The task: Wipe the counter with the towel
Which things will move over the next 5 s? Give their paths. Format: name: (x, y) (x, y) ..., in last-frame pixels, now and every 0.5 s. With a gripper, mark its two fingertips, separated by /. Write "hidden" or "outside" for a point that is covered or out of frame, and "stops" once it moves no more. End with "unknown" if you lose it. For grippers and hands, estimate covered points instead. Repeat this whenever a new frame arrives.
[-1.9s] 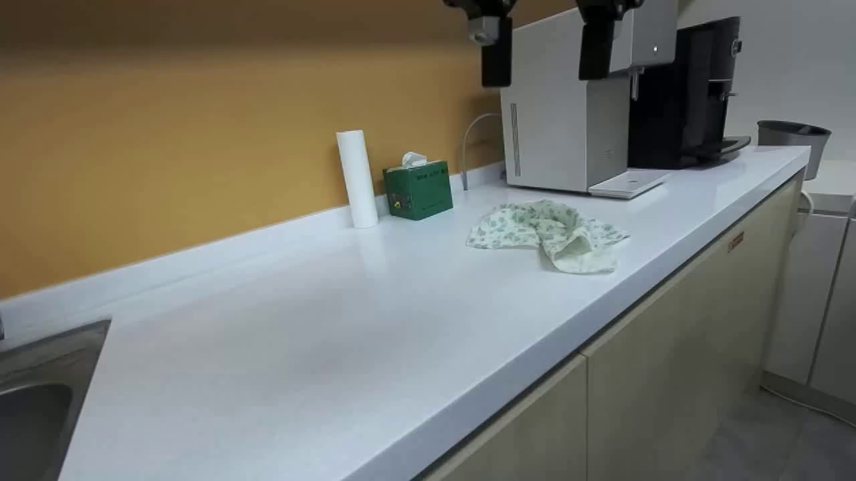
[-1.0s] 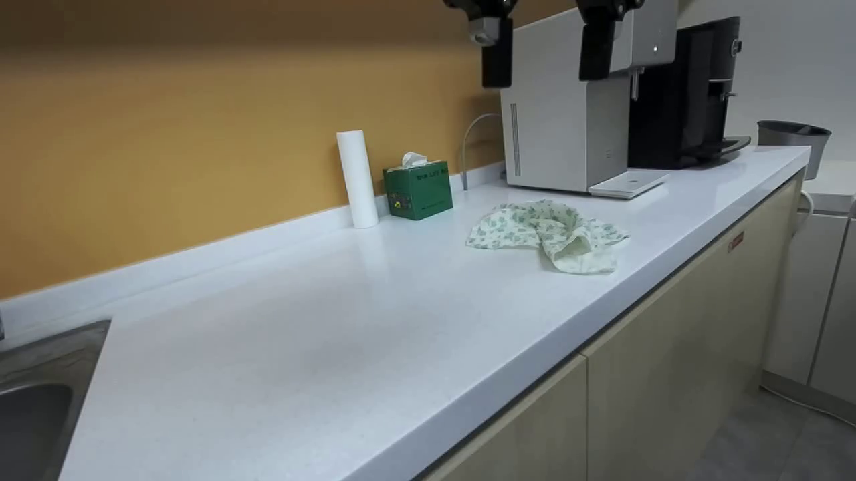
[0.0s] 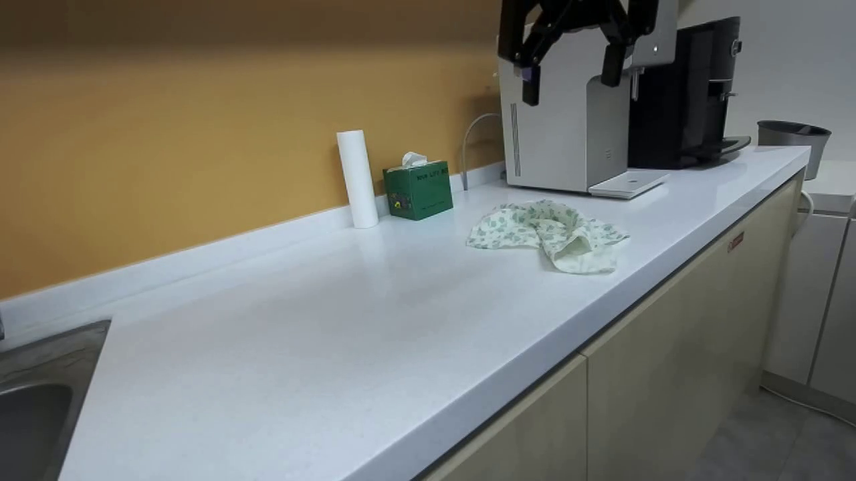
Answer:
white towel with green pattern: (551, 234) (551, 234) (551, 234) (551, 234) (551, 234) (551, 234) (548, 234) (532, 241) (507, 254) (529, 271) (551, 287)
gripper: (604, 85)/(532, 103) (637, 124)/(566, 137) (636, 139)/(565, 148) (644, 162)/(581, 172) (604, 186)/(556, 197) (574, 204)/(534, 213) (553, 224)/(527, 231) (532, 229)/(527, 230) (492, 246)/(491, 246) (477, 264)/(476, 265) (537, 265)/(535, 265)

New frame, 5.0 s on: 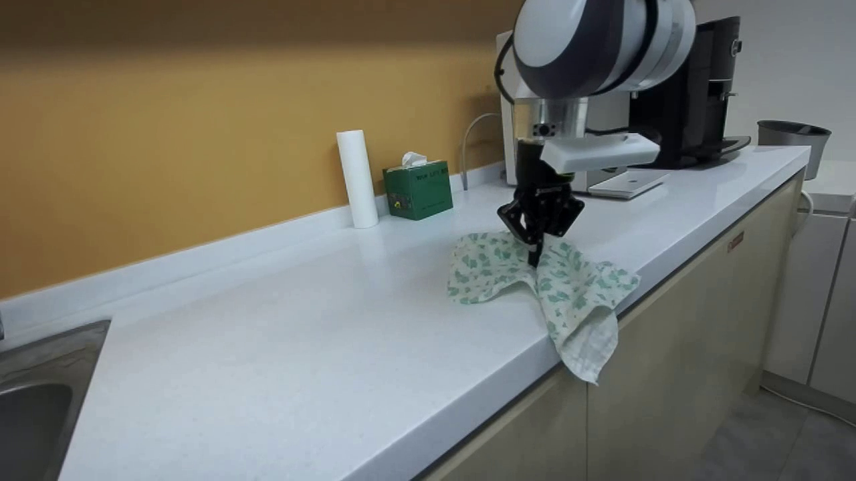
white towel with green pattern: (551, 287) (615, 265) (647, 231) (587, 224) (527, 230) (478, 248) (490, 260) (547, 258) (573, 244) (593, 230) (544, 228)
gripper: (537, 265)/(535, 265) (610, 242)/(609, 242) (637, 216)/(636, 216) (578, 213)/(577, 213) (522, 220)/(520, 219) (474, 240)/(472, 240) (490, 250)/(489, 250) (565, 245)/(563, 245) (621, 229)/(619, 229) (595, 220)/(593, 220) (544, 218)/(542, 219)

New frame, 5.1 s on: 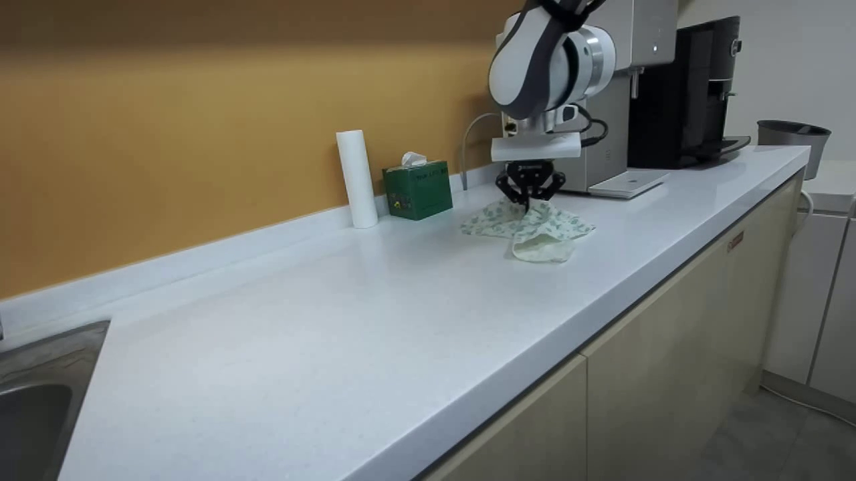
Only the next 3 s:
white towel with green pattern: (531, 227) (480, 245) (480, 261) (532, 254) (572, 249) stops
gripper: (530, 220)/(528, 220) (483, 238)/(481, 238) (485, 250)/(483, 250) (547, 247)/(546, 247) (589, 237)/(587, 237) (607, 228)/(580, 230) (612, 183)/(559, 192)

